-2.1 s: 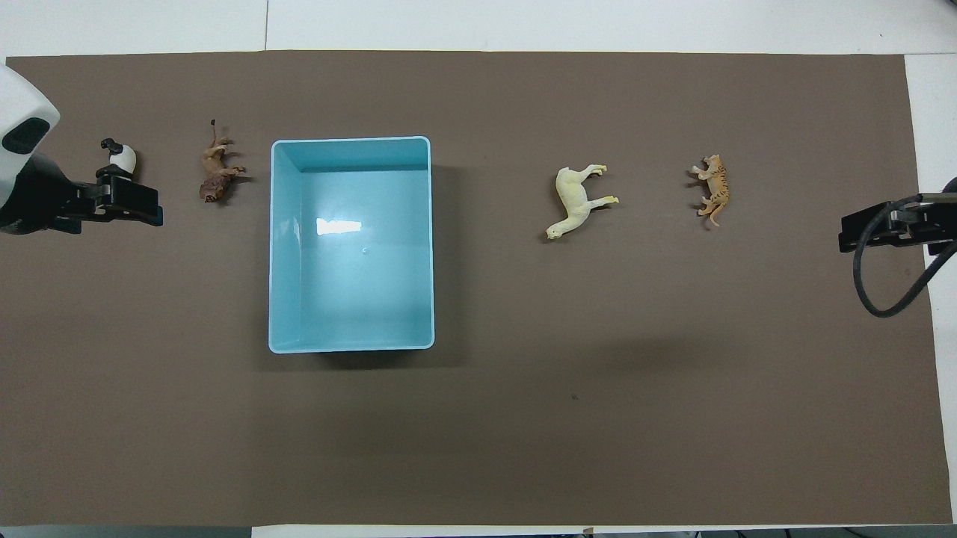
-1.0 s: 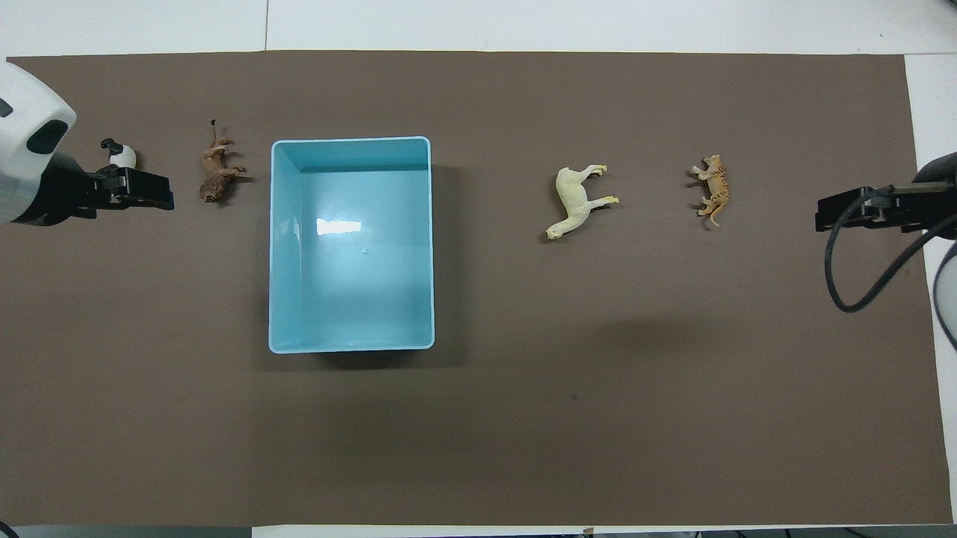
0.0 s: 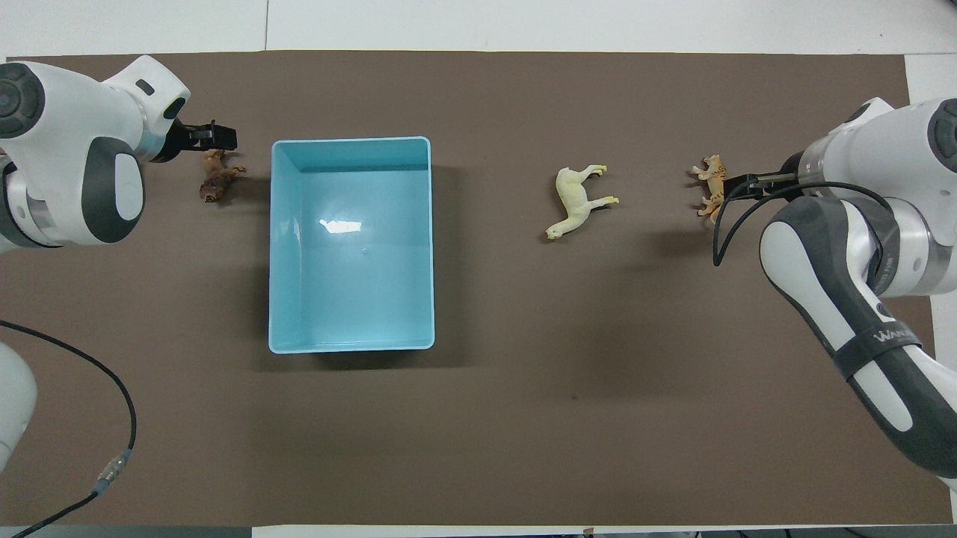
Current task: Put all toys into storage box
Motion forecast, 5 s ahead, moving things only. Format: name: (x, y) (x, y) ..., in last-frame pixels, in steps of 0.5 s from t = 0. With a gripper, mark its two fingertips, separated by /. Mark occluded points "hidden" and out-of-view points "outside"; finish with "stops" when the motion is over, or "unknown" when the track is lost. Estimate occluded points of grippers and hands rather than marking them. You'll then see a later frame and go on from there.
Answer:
brown toy lion: (218, 170) (218, 170) (218, 168) (219, 153) (245, 149) (367, 196) (404, 211) (404, 211) hidden hidden hidden
orange toy tiger: (713, 188) (713, 188) (713, 188) (715, 185) (713, 183) (703, 168) (700, 163) hidden hidden hidden (344, 235)
robot's left gripper: (241, 141)/(191, 147) (237, 148)/(189, 156) (234, 157)/(212, 162) (224, 141)/(205, 146) (290, 136)/(269, 146) (320, 156)/(264, 178) (164, 138)/(101, 141) (148, 148)/(93, 147) (142, 152)/(87, 149) (140, 157)/(108, 155) (136, 157)/(113, 156)
robot's right gripper: (781, 190)/(724, 191) (755, 182)/(703, 183) (744, 177)/(693, 179) (734, 176)/(689, 180) (718, 179)/(696, 180) (711, 166)/(694, 168) (597, 142)/(576, 141) (419, 188)/(398, 189) (367, 228)/(336, 229) (435, 209)/(374, 198) (590, 132)/(531, 123)

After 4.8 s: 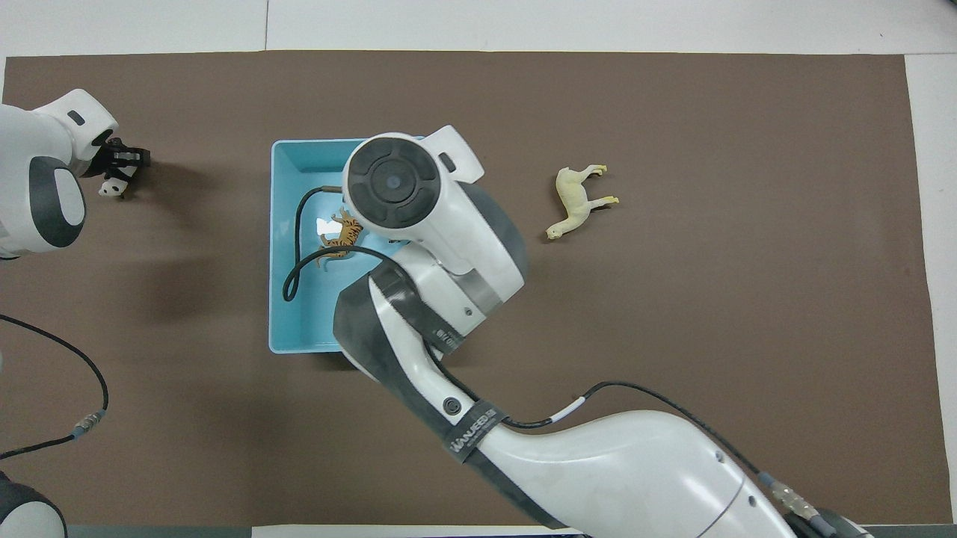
orange toy tiger: (344, 235) (344, 235) (344, 235) (340, 232) (338, 230) (338, 230) hidden hidden (320, 220) stops
toy panda: (118, 169) (146, 157) (214, 155) (336, 241) (388, 279) (386, 278) hidden hidden (387, 282) stops
cream toy horse: (577, 200) (577, 200) hidden (577, 200) hidden hidden (342, 221) (355, 230) (372, 242) stops
robot's left gripper: (135, 156)/(112, 155) (151, 144)/(127, 146) (224, 133)/(200, 145) (351, 215)/(321, 229) (309, 199)/(252, 228) (220, 241)/(146, 254) (188, 256)/(115, 264) (189, 260)/(115, 266) (189, 258)/(115, 261) stops
robot's right gripper: (524, 149)/(463, 132) (620, 132)/(564, 132) (608, 161)/(556, 173) (601, 182)/(553, 196) (574, 196)/(552, 203) (497, 158)/(471, 161) (366, 212)/(339, 213) (409, 214)/(345, 207) (661, 113)/(591, 110) (818, 136)/(751, 138) (913, 201)/(834, 203)

